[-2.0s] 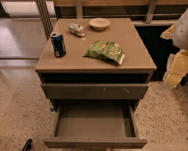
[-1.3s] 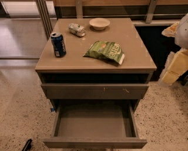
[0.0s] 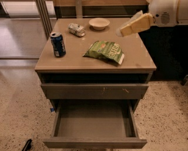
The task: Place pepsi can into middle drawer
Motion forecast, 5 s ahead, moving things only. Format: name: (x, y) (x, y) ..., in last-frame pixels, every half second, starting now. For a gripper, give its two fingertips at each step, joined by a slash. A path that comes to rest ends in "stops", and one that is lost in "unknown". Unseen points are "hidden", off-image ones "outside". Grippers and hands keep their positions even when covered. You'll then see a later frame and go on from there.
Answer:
white gripper with yellow fingers: (117, 33)/(136, 0) (109, 26)/(126, 0) (106, 24)/(123, 0) (96, 25)/(115, 5) (86, 27)/(106, 19) (83, 29)/(98, 20) (79, 32)/(91, 21) (76, 35)/(89, 20) (71, 35)/(83, 20) (66, 35)/(77, 20) (62, 34)/(72, 19)

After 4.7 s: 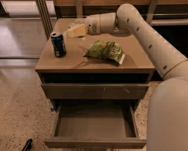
white gripper with yellow fingers: (64, 35)/(75, 21) (61, 33)/(71, 19) (57, 32)/(66, 17) (53, 32)/(62, 17) (51, 34)/(58, 19) (51, 37)/(59, 22) (52, 41)/(60, 27) (50, 41)/(58, 28) (49, 39)/(54, 30) (48, 37)/(52, 31) (48, 37)/(52, 31)

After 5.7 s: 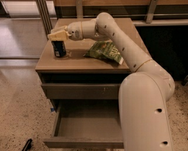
blue pepsi can: (58, 45) (61, 37) (69, 33) (79, 31) (85, 29) (86, 33) (86, 34) (88, 35) (90, 35) (87, 53) (85, 71)
white gripper with yellow fingers: (48, 37)/(51, 31) (50, 29)/(53, 23) (57, 25)/(59, 18) (65, 21)/(67, 14) (70, 15)/(73, 9) (71, 17)/(74, 12) (70, 18)/(73, 13) (71, 17)/(75, 12) (72, 16)/(76, 11) (71, 37)/(80, 30) (70, 58)/(84, 50)

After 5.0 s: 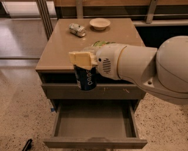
blue pepsi can: (85, 71) (85, 71) (87, 78) (90, 92) (92, 110) (92, 110) (93, 110) (93, 113) (93, 117) (94, 117) (95, 115)
white gripper with yellow fingers: (70, 58)/(84, 50) (70, 58)/(84, 50) (73, 65)/(87, 57) (79, 79)/(93, 73) (81, 98)/(94, 93) (82, 98)/(94, 93) (83, 99)/(95, 94) (84, 103)/(95, 98) (85, 108)/(96, 103) (85, 107)/(96, 103) (87, 106)/(97, 101)

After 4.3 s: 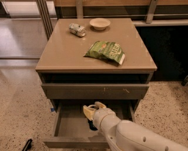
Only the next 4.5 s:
blue pepsi can: (93, 117) (95, 115) (96, 115) (98, 115) (98, 116) (98, 118) (98, 120) stops
white gripper with yellow fingers: (85, 108)/(96, 103) (86, 107)/(96, 102) (88, 107)/(97, 101) (89, 108)/(98, 102) (90, 109)/(98, 104) (91, 111)/(99, 106) (91, 112)/(99, 108) stops

